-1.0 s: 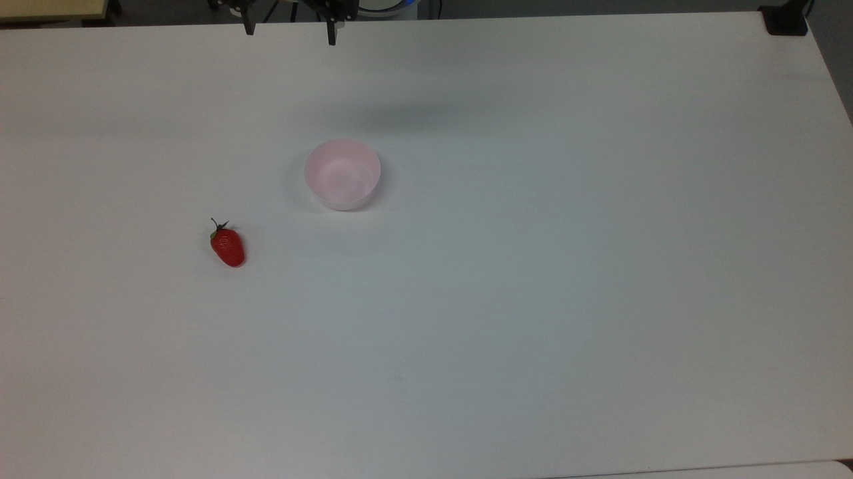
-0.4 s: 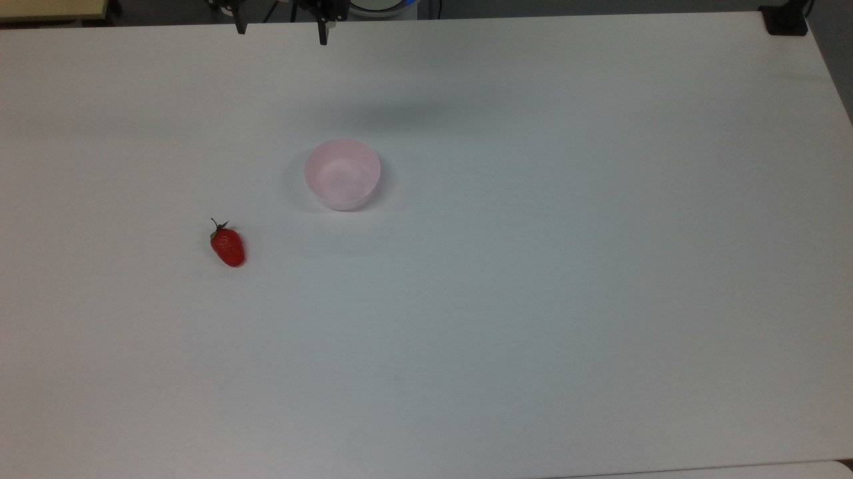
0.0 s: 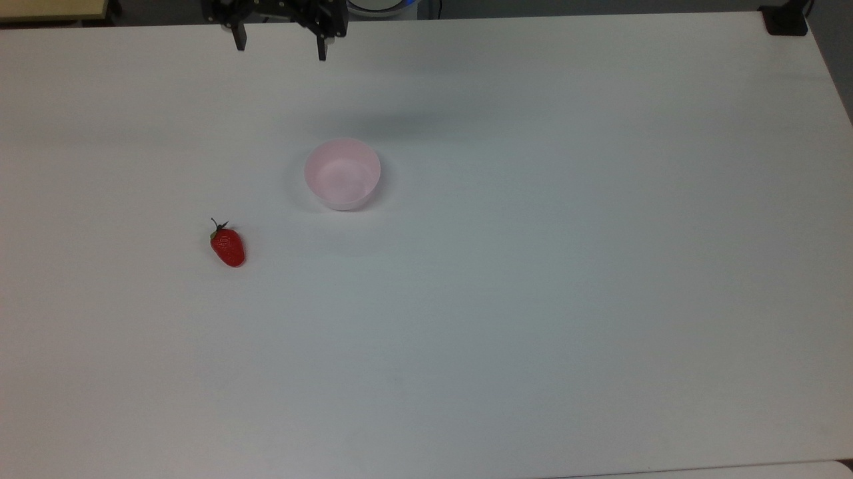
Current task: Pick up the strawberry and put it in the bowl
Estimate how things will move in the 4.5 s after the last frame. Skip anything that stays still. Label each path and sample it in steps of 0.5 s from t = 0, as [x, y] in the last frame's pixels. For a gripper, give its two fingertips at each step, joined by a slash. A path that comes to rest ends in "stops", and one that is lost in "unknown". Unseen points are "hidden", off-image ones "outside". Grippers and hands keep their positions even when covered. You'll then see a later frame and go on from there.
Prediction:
red strawberry: [228, 245] [228, 245] [228, 245] [228, 245] [228, 245] [231, 243] [281, 206] [340, 160] [354, 171] [353, 182]
gripper: [247, 46]/[320, 56] [232, 100]/[302, 111] [191, 173]/[258, 174] [186, 216]/[245, 208] [201, 244]/[252, 240] [218, 250]/[248, 247] [259, 214]/[290, 211] [332, 161]/[361, 158] [341, 173]/[369, 172] [321, 160]/[380, 160]

